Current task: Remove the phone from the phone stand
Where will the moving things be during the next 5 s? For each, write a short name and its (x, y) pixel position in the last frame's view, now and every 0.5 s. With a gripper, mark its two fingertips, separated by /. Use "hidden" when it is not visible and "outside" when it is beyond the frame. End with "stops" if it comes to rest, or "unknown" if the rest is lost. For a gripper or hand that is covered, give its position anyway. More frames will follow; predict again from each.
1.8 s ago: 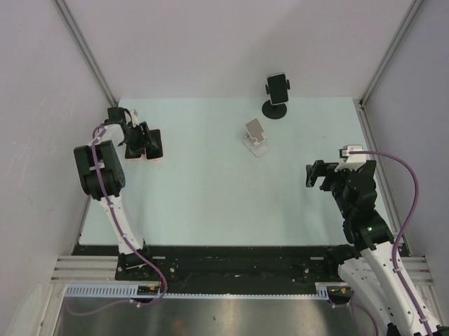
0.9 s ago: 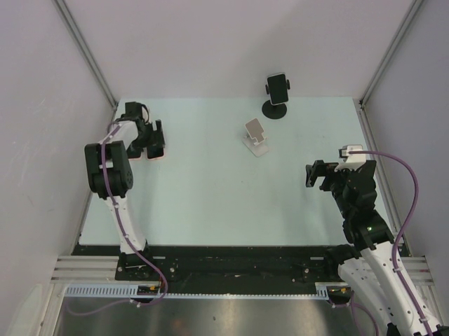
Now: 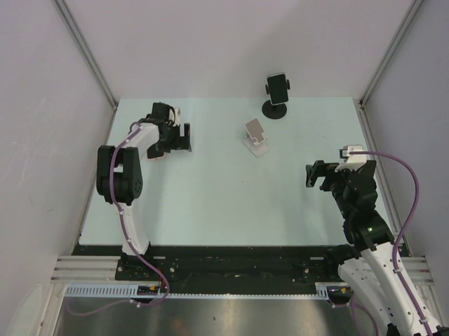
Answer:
white folding phone stand: (256, 137) (256, 137) (256, 137) (256, 137) (256, 137) (256, 137) (256, 137) (256, 137) (256, 137) (256, 137) (270, 143)
robot's left gripper: (171, 151)/(190, 150) (165, 157)/(185, 157) (161, 156)/(181, 155) (165, 142)/(185, 140) (164, 142)/(183, 140) (161, 143)/(180, 139) (161, 114)/(184, 111) (150, 150)/(175, 149) (153, 160)/(178, 161) stops
robot's right gripper: (308, 165)/(335, 164) (308, 165)/(335, 164) (308, 165)/(335, 164) (308, 165)/(335, 164) (308, 165)/(335, 164) (307, 166)/(334, 164) (289, 162)/(313, 159) (255, 144)/(277, 135) (244, 132)/(264, 122) (242, 129)/(261, 120) (246, 129)/(260, 123)

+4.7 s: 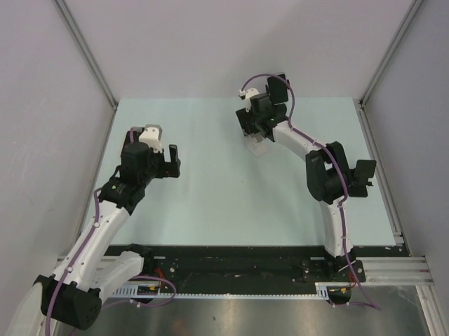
white folding phone stand: (256, 137) (283, 148) (310, 159) (333, 177) stops
robot's left gripper: (153, 159)/(179, 161) (155, 160)/(181, 162) (156, 160)/(182, 163) (161, 161)/(187, 165) (161, 160)/(187, 165) (161, 161)/(186, 166) (161, 161)/(186, 166) (160, 161)/(186, 166) (161, 161)/(186, 166) (161, 162)/(186, 167) (157, 166)/(182, 170)
robot's right gripper: (245, 128)/(259, 122) (256, 136)/(271, 129) (302, 144)/(320, 141) (325, 164)/(344, 161) (331, 166)/(349, 165) (330, 166)/(348, 165) (329, 167)/(348, 167) (327, 164)/(351, 165) (321, 153)/(347, 153) (291, 118)/(314, 115) (275, 80)/(294, 71)

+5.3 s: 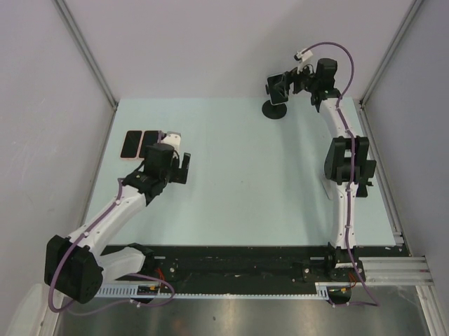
black round-base phone stand: (276, 100) (273, 104) (263, 123) (236, 162) (229, 188) stops
light-blue-cased phone: (278, 89) (271, 91) (261, 110) (231, 150) (225, 179) (227, 181) (229, 182) (233, 185) (231, 186) (227, 183) (227, 183)
robot's left gripper: (157, 166)/(181, 171) (157, 166)/(182, 171) (158, 164)/(183, 169) (169, 161)/(192, 167) (198, 166)/(215, 179) (206, 171)/(222, 184) (214, 175)/(227, 186) (223, 181)/(238, 190) (205, 165)/(224, 173) (174, 163)/(194, 164) (175, 171)/(195, 172)
robot's right gripper: (274, 86)/(288, 76) (273, 90)/(276, 87) (267, 107)/(271, 104) (233, 150)/(236, 146) (229, 177)/(230, 172) (229, 184)/(234, 167) (239, 178)/(249, 160) (242, 175)/(258, 159) (232, 189)/(248, 168) (214, 193)/(234, 173) (213, 187)/(236, 170)

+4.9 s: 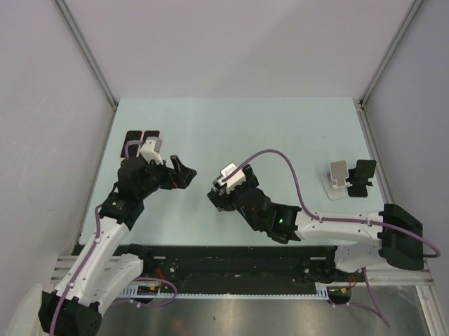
black round-base phone stand: (229, 192) (231, 192) (235, 191) (243, 197) (243, 200) (243, 204) (241, 210) (239, 213) (234, 212) (234, 211) (227, 198)
light-blue-cased phone: (227, 183) (229, 181) (236, 178) (245, 181) (247, 184) (249, 189) (248, 198) (248, 201) (252, 200) (252, 198) (258, 186)
robot's left gripper: (175, 170)/(195, 171) (177, 174)/(197, 175) (188, 177)/(207, 184) (215, 181)/(231, 193) (232, 187)/(243, 199) (232, 187)/(243, 204) (242, 195)/(247, 210) (244, 200)/(246, 206) (244, 195)/(247, 202) (244, 194)/(247, 201) (230, 182)/(235, 187)
robot's right gripper: (213, 188)/(236, 171) (214, 185)/(234, 170) (228, 178)/(243, 161) (235, 185)/(247, 167) (236, 190)/(246, 172) (238, 197)/(246, 178) (239, 208)/(242, 187) (241, 211)/(241, 189) (246, 209)/(248, 186) (247, 207)/(250, 185) (252, 191)/(260, 170)

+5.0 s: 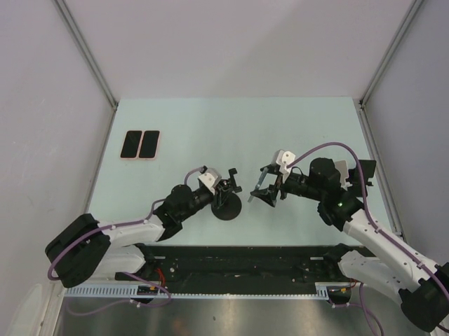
black round-base phone stand: (227, 197) (227, 195) (234, 187) (237, 186) (240, 185) stops
light-blue-cased phone: (258, 185) (260, 181) (278, 168) (282, 166) (286, 164) (286, 161) (282, 160) (278, 161) (277, 159) (259, 153) (209, 133)
robot's left gripper: (229, 181)/(234, 186) (228, 180)/(233, 184) (243, 169)/(248, 174) (253, 162)/(257, 167) (244, 167)/(251, 174) (225, 154)/(244, 170) (240, 157)/(257, 182) (254, 155)/(269, 177) (262, 165)/(266, 170) (256, 167)/(258, 169) (205, 146)/(206, 147)
robot's right gripper: (252, 190)/(260, 170) (252, 185)/(262, 166) (267, 169)/(284, 154) (278, 167)/(298, 154) (280, 165)/(300, 152) (276, 162)/(296, 148) (274, 160)/(294, 146) (271, 162)/(289, 147) (269, 162)/(286, 147) (265, 162)/(281, 147) (272, 158)/(294, 140)

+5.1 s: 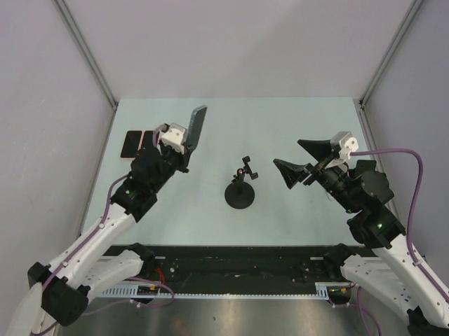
light-blue-cased phone: (196, 128) (174, 134) (170, 136) (170, 143) (170, 144) (172, 146) stops
robot's left gripper: (191, 145)/(193, 146) (175, 151)/(176, 151) (170, 149)/(171, 149) (170, 156)/(172, 156) (171, 155)/(172, 155) (163, 157)/(171, 154) (157, 151)/(178, 147) (165, 154)/(186, 150) (165, 160)/(185, 155) (167, 160)/(184, 155) (164, 158)/(182, 156)
robot's right gripper: (275, 158)/(298, 140) (287, 160)/(314, 146) (304, 168)/(333, 159) (313, 163)/(344, 158) (313, 163)/(343, 158) (311, 164)/(341, 158) (310, 164)/(340, 157) (308, 165)/(338, 158) stops

